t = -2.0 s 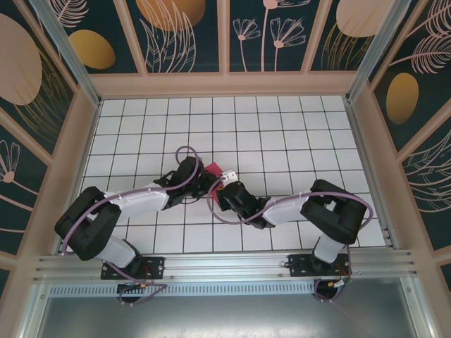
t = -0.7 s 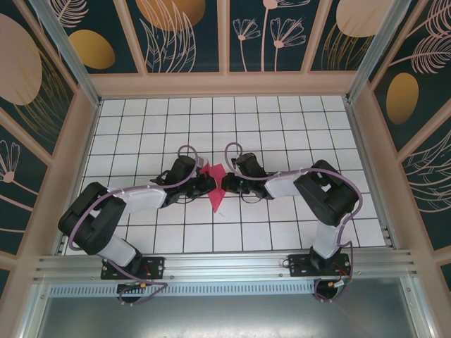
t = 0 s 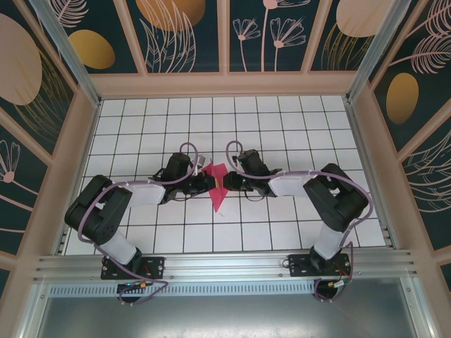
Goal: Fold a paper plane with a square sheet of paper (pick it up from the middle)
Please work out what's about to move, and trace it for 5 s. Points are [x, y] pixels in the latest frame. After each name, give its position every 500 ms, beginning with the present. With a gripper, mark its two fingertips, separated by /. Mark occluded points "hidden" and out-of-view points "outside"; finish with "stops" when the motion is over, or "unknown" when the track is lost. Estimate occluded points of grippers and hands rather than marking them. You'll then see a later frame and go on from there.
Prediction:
robot's left gripper: [217, 184]/[217, 184] [217, 183]/[218, 183] [217, 183]/[218, 183] [217, 183]/[218, 183] [213, 185]/[219, 179] [209, 188]/[219, 177] [207, 188]/[217, 177] [204, 186]/[216, 176] [210, 181]/[222, 172] [209, 183]/[221, 175] [208, 185]/[219, 179]
robot's right gripper: [224, 183]/[228, 183] [221, 196]/[227, 195] [219, 195]/[225, 194] [219, 196]/[220, 196] [218, 196]/[219, 196] [218, 194]/[219, 193] [217, 194]/[217, 194] [215, 194]/[216, 194] [216, 197]/[216, 197] [217, 198]/[217, 197] [219, 198]/[220, 198]

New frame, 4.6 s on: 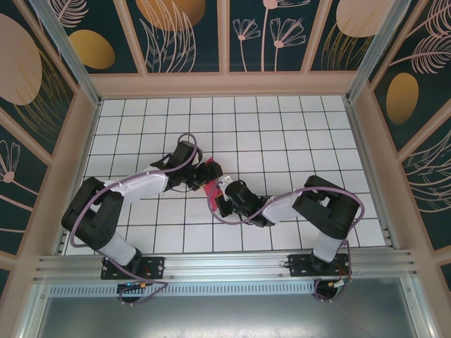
robot's left gripper: [208, 182]/[221, 175] [208, 185]/[219, 180] [207, 185]/[220, 177] [206, 187]/[219, 178] [207, 188]/[218, 181] [210, 189]/[218, 185] [212, 187]/[215, 185] [214, 186]/[216, 186] [216, 184]/[218, 183] [217, 183]/[218, 183] [217, 181]/[218, 180]
robot's right gripper: [217, 198]/[218, 197] [220, 198]/[220, 198] [220, 198]/[220, 197] [220, 198]/[220, 197] [220, 196]/[221, 195] [219, 195]/[220, 194] [220, 196]/[221, 196] [224, 190]/[227, 189] [223, 180]/[223, 180] [226, 182]/[227, 182] [226, 181]/[227, 181]

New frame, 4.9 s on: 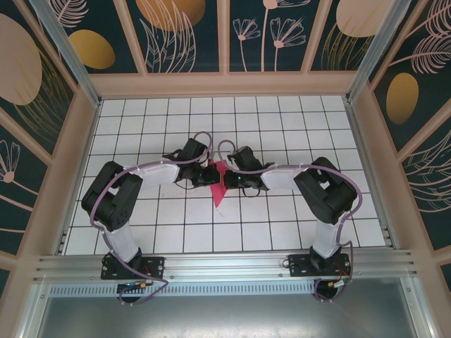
robot's right gripper: [226, 181]/[227, 181] [225, 180]/[226, 179] [225, 179]/[225, 179] [228, 180]/[229, 179] [224, 189]/[227, 188] [220, 191]/[224, 190] [220, 193]/[222, 192] [217, 194]/[222, 193] [219, 191]/[226, 190] [224, 188]/[232, 187] [222, 192]/[229, 190]

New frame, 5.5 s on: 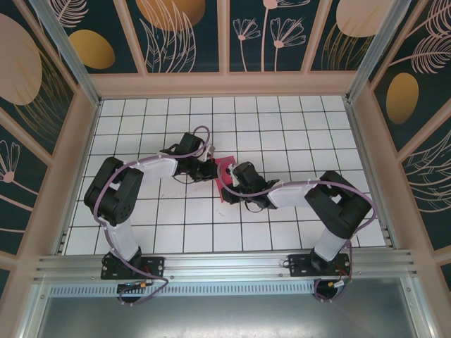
red folded paper: [225, 175] [225, 175] [225, 175] [224, 173] [223, 172] [223, 172] [223, 171] stops
robot's right gripper: [223, 192]/[227, 191] [221, 194]/[225, 193] [225, 194]/[225, 194] [227, 190]/[229, 190] [225, 193]/[230, 191] [231, 175]/[232, 175] [227, 177]/[228, 177] stops

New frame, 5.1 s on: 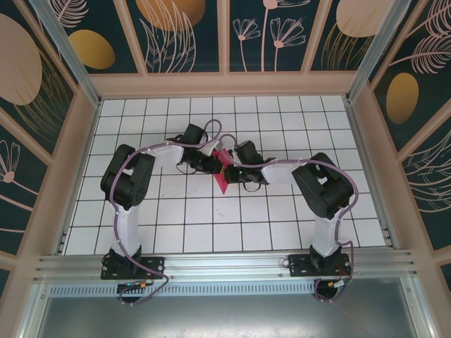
robot's right gripper: [226, 176]/[227, 176] [227, 175]/[227, 175] [227, 176]/[228, 176] [221, 180]/[222, 180] [223, 184]/[223, 184] [223, 185]/[223, 185] [222, 184]/[222, 184] [222, 184]/[222, 184] [221, 183]/[221, 183] [219, 182]/[220, 182] [218, 186]/[219, 186]

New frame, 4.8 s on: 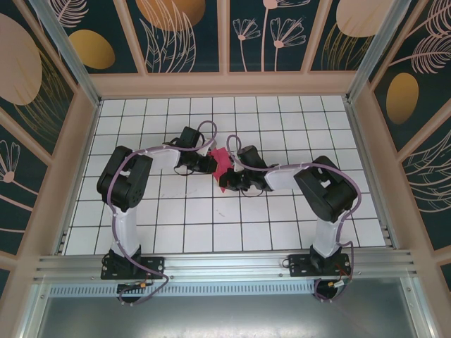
robot's left gripper: [214, 168]/[216, 168] [214, 168]/[216, 168] [208, 160]/[217, 160] [213, 162]/[216, 161] [219, 168]/[221, 167] [220, 168]/[222, 167] [220, 168]/[222, 168] [220, 167]/[222, 167] [221, 167]/[223, 167] [221, 159]/[223, 158] [221, 155]/[223, 155]

